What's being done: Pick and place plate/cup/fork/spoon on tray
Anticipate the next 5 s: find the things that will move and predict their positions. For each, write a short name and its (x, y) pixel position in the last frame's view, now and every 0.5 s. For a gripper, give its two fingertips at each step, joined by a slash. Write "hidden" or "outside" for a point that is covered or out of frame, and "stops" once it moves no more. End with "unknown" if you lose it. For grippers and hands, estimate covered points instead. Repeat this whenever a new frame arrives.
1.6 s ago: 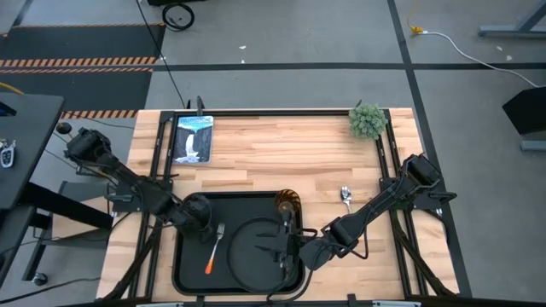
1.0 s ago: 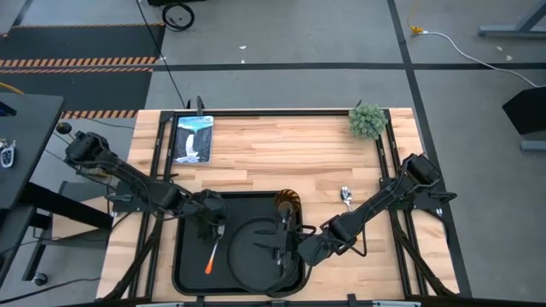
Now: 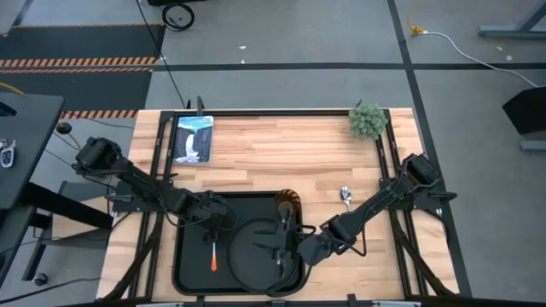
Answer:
right gripper: (253, 232)/(252, 244) (253, 232)/(251, 244) (252, 233)/(251, 244) (252, 234)/(251, 245) (265, 231)/(265, 242) (305, 219)/(308, 229) (340, 209)/(347, 215) (345, 210)/(355, 211) (347, 211)/(355, 211) (348, 210)/(353, 211) (347, 209)/(350, 211)

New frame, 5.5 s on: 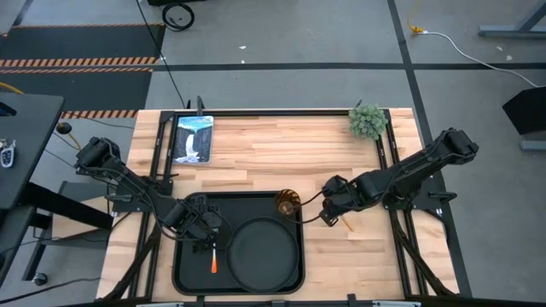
spoon with yellow handle: (338, 209) (312, 211) (292, 211) (273, 217) (266, 218) (264, 214) (260, 213) (237, 213) (213, 219) (188, 233) (193, 242)
left gripper: (218, 243)/(208, 246) (223, 242)/(213, 249) (247, 235)/(243, 247) (264, 229)/(262, 242) (268, 225)/(268, 240) (270, 223)/(271, 234) (264, 226)/(264, 230) (230, 228)/(229, 231) (203, 232)/(202, 236) (184, 241)/(187, 245) (190, 249)/(193, 251)
right gripper: (335, 208)/(339, 210) (308, 210)/(310, 213) (288, 207)/(289, 210) (265, 215)/(265, 218) (259, 217)/(259, 219) (260, 213)/(260, 216) (261, 212)/(262, 218) (266, 213)/(267, 223) (270, 214)/(270, 226) (270, 215)/(270, 228) (274, 225)/(274, 238)

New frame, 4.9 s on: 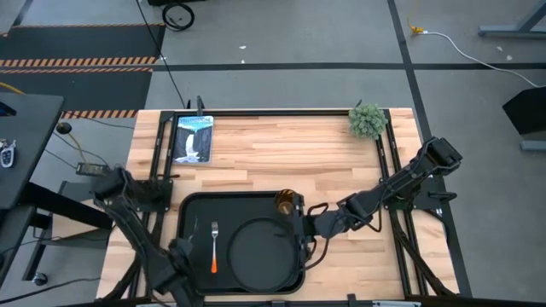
spoon with yellow handle: (191, 241) (202, 246) (205, 247) (204, 247) (202, 250) stops
left gripper: (188, 248)/(191, 250) (198, 253)/(201, 255) (201, 254)/(204, 256) (200, 255)/(204, 257) (198, 255)/(204, 258) (201, 251)/(210, 255) (210, 245)/(220, 250) (214, 243)/(222, 247) (212, 241)/(219, 245) (211, 240)/(217, 244) (209, 239)/(215, 244)
right gripper: (273, 223)/(273, 235) (278, 237)/(279, 248) (280, 243)/(282, 254) (281, 245)/(283, 256) (282, 247)/(284, 258) (283, 248)/(285, 259) stops

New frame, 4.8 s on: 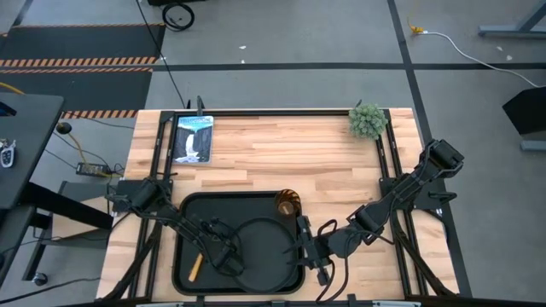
left gripper: (210, 240)/(216, 244) (208, 239)/(214, 243) (205, 240)/(212, 244) (205, 244)/(212, 248) (204, 243)/(211, 247) (202, 241)/(210, 246) (201, 240)/(208, 244) (199, 240)/(206, 244) (196, 247)/(203, 250) (193, 252)/(200, 255) (191, 253)/(198, 256)

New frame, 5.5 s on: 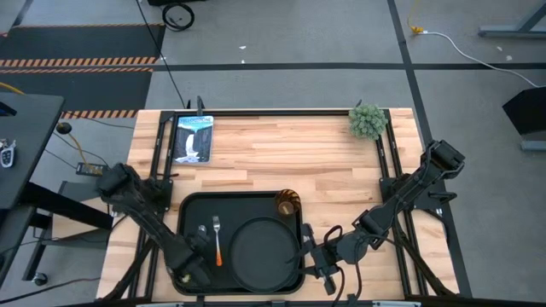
spoon with yellow handle: (195, 253) (195, 253) (195, 253) (196, 254) (200, 252) (202, 245) (204, 237) stops
left gripper: (189, 254)/(196, 258) (185, 254)/(191, 258) (187, 254)/(192, 258) (191, 254)/(197, 258) (195, 253)/(200, 257) (198, 248)/(203, 252) (201, 242)/(206, 245) (202, 238)/(208, 243) (212, 236)/(219, 245) (236, 215)/(241, 229) (253, 198)/(256, 210)
right gripper: (287, 262)/(290, 272) (287, 262)/(290, 272) (287, 262)/(290, 272) (287, 262)/(290, 272) (287, 263)/(291, 273) (288, 265)/(291, 274) (290, 268)/(293, 278) (294, 265)/(298, 276) (303, 241)/(305, 252) (316, 215)/(318, 223) (326, 194)/(327, 198)

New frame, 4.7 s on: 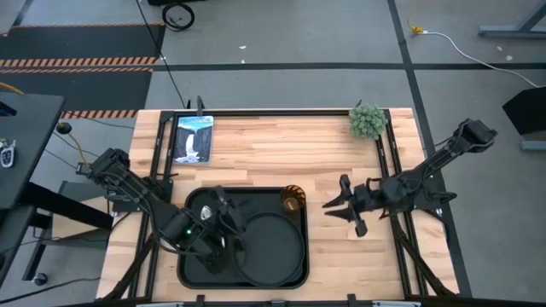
left gripper: (248, 201)/(252, 217) (257, 196)/(259, 206) (263, 201)/(263, 205) (242, 194)/(241, 198) (227, 187)/(226, 190) (211, 180)/(211, 182) (204, 186)/(203, 188) (205, 192)/(204, 194) (208, 202)/(207, 204) stops
right gripper: (322, 206)/(323, 213) (328, 185)/(329, 188) (332, 181)/(332, 183) (340, 173)/(340, 175) (341, 169)/(341, 171) (343, 165)/(343, 168) stops

